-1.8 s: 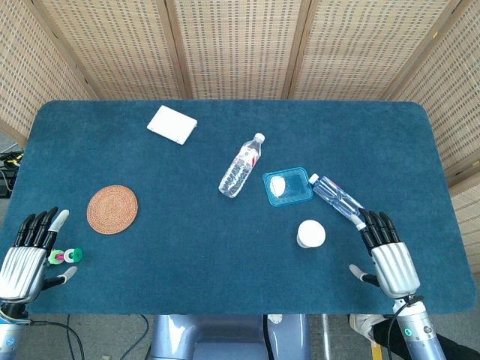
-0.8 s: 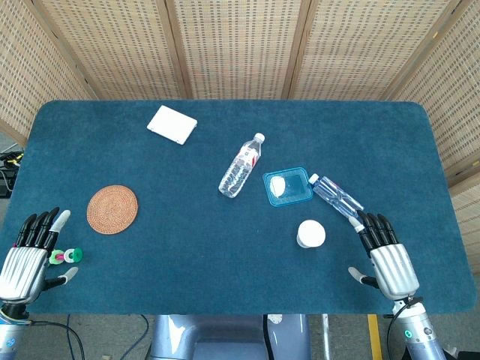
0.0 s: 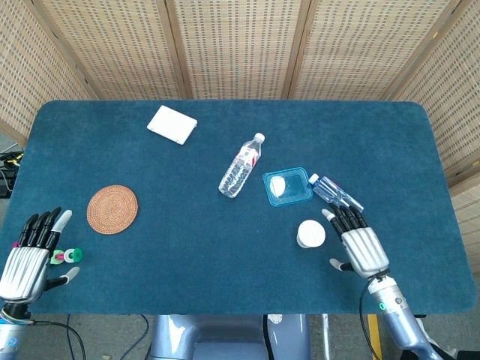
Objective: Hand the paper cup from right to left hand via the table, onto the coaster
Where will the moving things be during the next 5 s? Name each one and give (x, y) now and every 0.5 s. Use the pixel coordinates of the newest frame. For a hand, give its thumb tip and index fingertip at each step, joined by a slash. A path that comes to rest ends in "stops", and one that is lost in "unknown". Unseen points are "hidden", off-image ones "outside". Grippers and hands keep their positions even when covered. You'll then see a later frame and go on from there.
white paper cup: (311, 234) (311, 234) (311, 235) (309, 239) (293, 237) (259, 233) (219, 231) (204, 222) (201, 214) stops
left robot hand: (78, 268)/(71, 211) (77, 268)/(68, 211) (76, 267)/(68, 210) (76, 267)/(67, 210) (75, 267)/(67, 210) (74, 266)/(65, 208) (73, 264)/(62, 206) (73, 262)/(61, 205) (75, 262)/(64, 205) (78, 265)/(69, 207) (82, 267)/(76, 210)
right robot hand: (331, 260)/(323, 211) (317, 257)/(306, 216) (315, 254)/(305, 217) (312, 253)/(302, 220) (297, 249)/(285, 218) (265, 244)/(249, 214) (226, 240)/(207, 212) (211, 233)/(192, 204) (213, 228)/(192, 194) (257, 228)/(238, 185) (322, 240)/(316, 192)

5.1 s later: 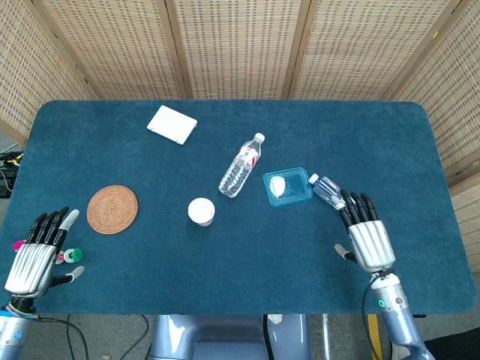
white paper cup: (201, 212) (201, 212) (201, 212) (201, 212) (201, 212) (202, 213) (200, 215) (176, 209) (125, 204) (104, 206) (101, 205)
left robot hand: (83, 268)/(77, 211) (99, 261)/(99, 204) (127, 239)/(138, 182) (155, 230)/(178, 179) (175, 232)/(202, 186) (183, 233)/(206, 194) (187, 231)/(205, 198) (165, 223)/(180, 192) (118, 216)/(127, 185) (96, 219)/(102, 187) (93, 223)/(103, 183)
right robot hand: (336, 245)/(333, 197) (357, 257)/(360, 209) (359, 256)/(364, 208) (361, 254)/(369, 205) (366, 252)/(378, 203) (369, 251)/(381, 202) (369, 251)/(382, 201) (367, 252)/(380, 202) (364, 254)/(375, 204) stops

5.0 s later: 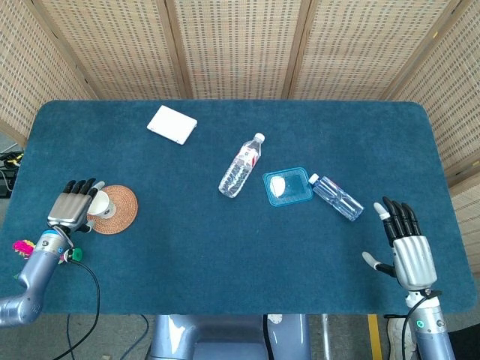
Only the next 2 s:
left robot hand: (93, 223)/(103, 183) (106, 222)/(99, 173) (93, 229)/(83, 178) (79, 247)/(69, 196) (71, 261)/(61, 211)
right robot hand: (364, 254)/(375, 204) (364, 254)/(376, 203) (361, 254)/(372, 205) (358, 258)/(367, 209) (355, 261)/(363, 212)

